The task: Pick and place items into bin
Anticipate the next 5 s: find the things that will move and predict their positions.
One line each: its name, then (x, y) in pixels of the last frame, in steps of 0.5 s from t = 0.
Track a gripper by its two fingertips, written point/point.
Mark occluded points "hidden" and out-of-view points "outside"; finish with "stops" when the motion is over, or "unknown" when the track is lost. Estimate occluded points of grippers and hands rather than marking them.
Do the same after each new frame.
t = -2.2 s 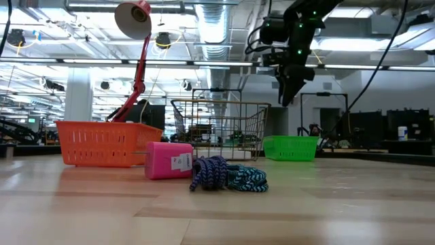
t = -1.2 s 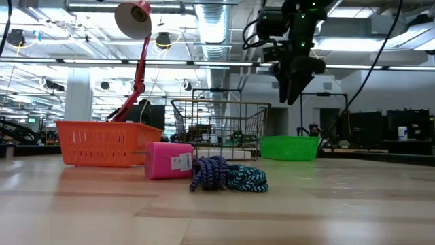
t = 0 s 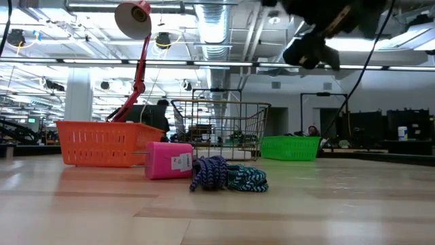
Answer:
robot's left gripper: outside outside (168, 2)/outside outside outside outside (191, 32)/(188, 13) (197, 70)/(202, 53) (204, 81)/(213, 62) (191, 89)/(199, 73) (181, 124)/(187, 114)
robot's right gripper: (370, 39)/(338, 68) (373, 15)/(337, 50) (344, 10)/(321, 41) outside (297, 16)/(266, 46) (270, 26)/(258, 46) (285, 58)/(280, 71) (288, 84)/(287, 93) (293, 98)/(293, 106) stops

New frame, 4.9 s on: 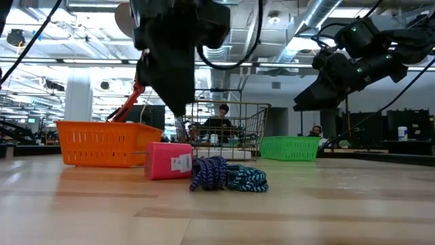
robot's left gripper: (185, 116)/(192, 104) (177, 126)/(181, 116) (171, 128)/(173, 119) (171, 129)/(178, 118) (148, 132)/(153, 122) (133, 132)/(142, 122) (138, 132)/(148, 123) (140, 133)/(149, 124) (129, 155)/(136, 149) (140, 155)/(145, 151) (142, 155)/(146, 152)

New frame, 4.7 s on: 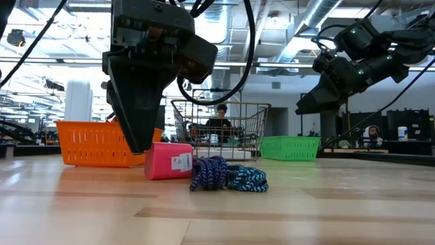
pink wall charger: (168, 161) (168, 161) (169, 161) (171, 161) (171, 161) (171, 159) (178, 137) (191, 100) (203, 63) (211, 57) (215, 56)
purple braided cable: (207, 172) (208, 172) (210, 172) (213, 172) (213, 172) (213, 172) (214, 172) stops
teal braided cable: (244, 178) (244, 178) (246, 177) (252, 177) stops
robot's left gripper: (141, 155)/(145, 151) (142, 155)/(146, 152) (138, 169)/(141, 166) (135, 177)/(140, 175) (137, 177)/(145, 175) (139, 177)/(142, 176) (141, 176)/(141, 175) (161, 129)/(161, 129) (181, 78)/(181, 78) (192, 69)/(192, 69) (197, 69)/(197, 69)
robot's right gripper: (298, 104)/(296, 111) (298, 104)/(296, 111) (298, 104)/(296, 111) (298, 105)/(296, 111) (298, 105)/(296, 111) (298, 105)/(296, 111) (298, 105)/(296, 111) (295, 100)/(294, 108) (293, 72)/(287, 86) (297, 37)/(284, 51) (301, 43)/(286, 48)

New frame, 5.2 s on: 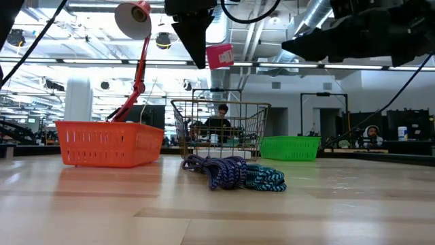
pink wall charger: (220, 56) (224, 57) (225, 57) (227, 57) (229, 57) (231, 57) (232, 59) (232, 63) (235, 84) (241, 102) (243, 104)
robot's left gripper: (201, 69)/(201, 69) (207, 70)/(207, 70) (207, 70)/(207, 70) (207, 70)/(207, 70) (211, 70)/(211, 70) (215, 70)/(215, 70) (217, 70)/(217, 70) (217, 69)/(219, 71) (204, 71)/(206, 71) (200, 68)/(202, 69) (200, 68)/(202, 68)
robot's right gripper: (295, 42)/(283, 45) (272, 58)/(263, 57) (251, 62)/(244, 60) (238, 53)/(232, 50) (238, 50)/(231, 47) (237, 50)/(232, 48) (236, 53)/(233, 52) (236, 56)/(233, 55) (236, 73)/(235, 71) (245, 102)/(245, 98) (245, 102)/(245, 97)

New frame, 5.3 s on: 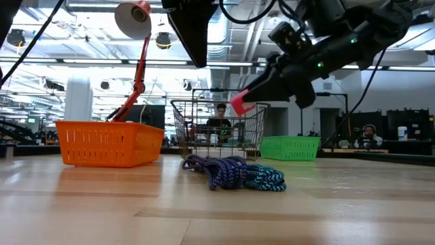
pink wall charger: (243, 103) (272, 72) (287, 98) (292, 122) hidden hidden hidden hidden hidden hidden hidden
robot's left gripper: (201, 68)/(203, 68) (201, 68)/(203, 68) (204, 67)/(206, 67) (213, 65)/(217, 64) (213, 64)/(216, 63) (189, 9)/(192, 10) outside outside outside (162, 25)/(147, 9) (188, 48)/(169, 49)
robot's right gripper: (244, 97)/(243, 93) (267, 64)/(268, 59) (290, 92)/(292, 89) (287, 126)/(289, 123) (279, 114)/(284, 113) (272, 88)/(275, 90) (258, 89)/(260, 89) (260, 91)/(261, 95) (272, 73)/(272, 84) (302, 63)/(300, 74) (349, 44)/(342, 58)

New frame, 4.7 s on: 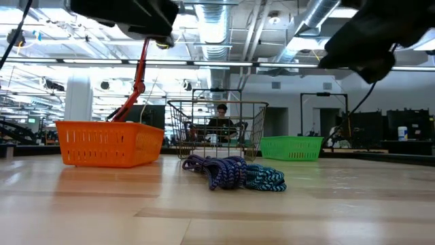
purple braided cable: (217, 171) (217, 171) (217, 171) (217, 171) (215, 171) (219, 171) (200, 116) (182, 87) (162, 81) (139, 98) (120, 111)
robot's left gripper: (171, 28)/(153, 20) (204, 57)/(184, 59) (212, 117)/(189, 123) (220, 122)/(201, 127) (216, 158)/(196, 164) (207, 169)/(201, 171) (195, 113)/(194, 113) (159, 73)/(159, 73) (145, 59)/(145, 59) (110, 83)/(109, 84) (116, 88)/(114, 89)
robot's right gripper: (322, 55)/(318, 67) (354, 46)/(347, 58) (340, 17)/(339, 26) outside/(336, 3) outside stops

